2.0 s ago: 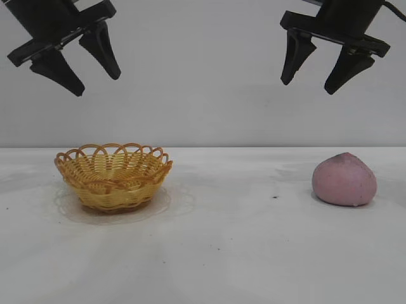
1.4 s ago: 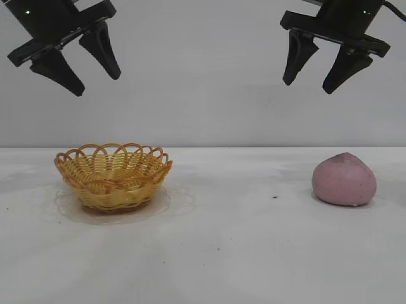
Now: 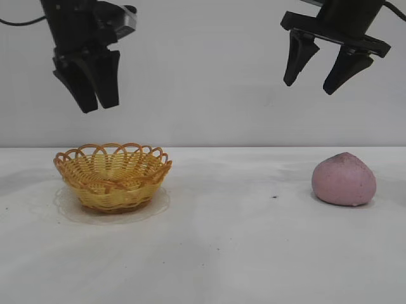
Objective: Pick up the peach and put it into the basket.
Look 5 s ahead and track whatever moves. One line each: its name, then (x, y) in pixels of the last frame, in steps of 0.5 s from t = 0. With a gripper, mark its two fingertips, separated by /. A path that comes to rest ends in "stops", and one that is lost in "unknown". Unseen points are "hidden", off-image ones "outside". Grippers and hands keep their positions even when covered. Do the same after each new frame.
yellow wicker basket: (113, 177) (113, 177) (113, 177) (143, 167) (182, 148) (199, 157) (212, 178) stops
robot's left gripper: (95, 115)/(108, 112) (105, 137)/(115, 139) (100, 169)/(109, 171) (108, 163)/(111, 163) (135, 136)/(135, 136) (143, 168)/(143, 168) (156, 186)/(158, 185) (143, 193)/(180, 170) (100, 136)/(135, 126) (9, 132)/(43, 132) outside
robot's right gripper: (290, 88)/(318, 95) (293, 89)/(320, 96) (293, 90)/(321, 96) (298, 90)/(326, 96) stops

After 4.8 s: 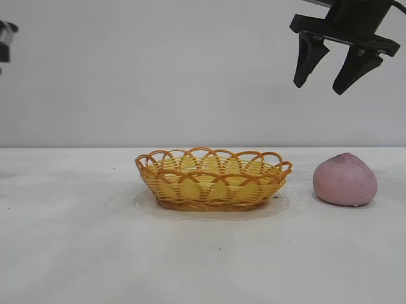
pink peach: (344, 180) (344, 180) (344, 180) (344, 180) (344, 180) (344, 180) (344, 180) (344, 180) (344, 180) (294, 137) (234, 130)
robot's right gripper: (301, 90)/(328, 96) (301, 90)/(329, 96) (301, 90)/(329, 96) (301, 91)/(329, 96) (302, 92)/(330, 97) (309, 98)/(337, 103) (327, 109)/(351, 116) (327, 127)/(354, 131) (346, 176)/(351, 177) (318, 107)/(318, 107) (229, 112)/(229, 112)

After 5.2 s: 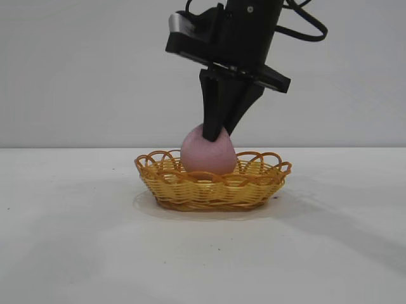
pink peach: (208, 151) (210, 161) (211, 171) stops
robot's right gripper: (211, 139)/(212, 139) (197, 144)/(227, 150) (246, 107)/(277, 112) (346, 105)/(379, 110) (384, 63)/outside outside outside stops

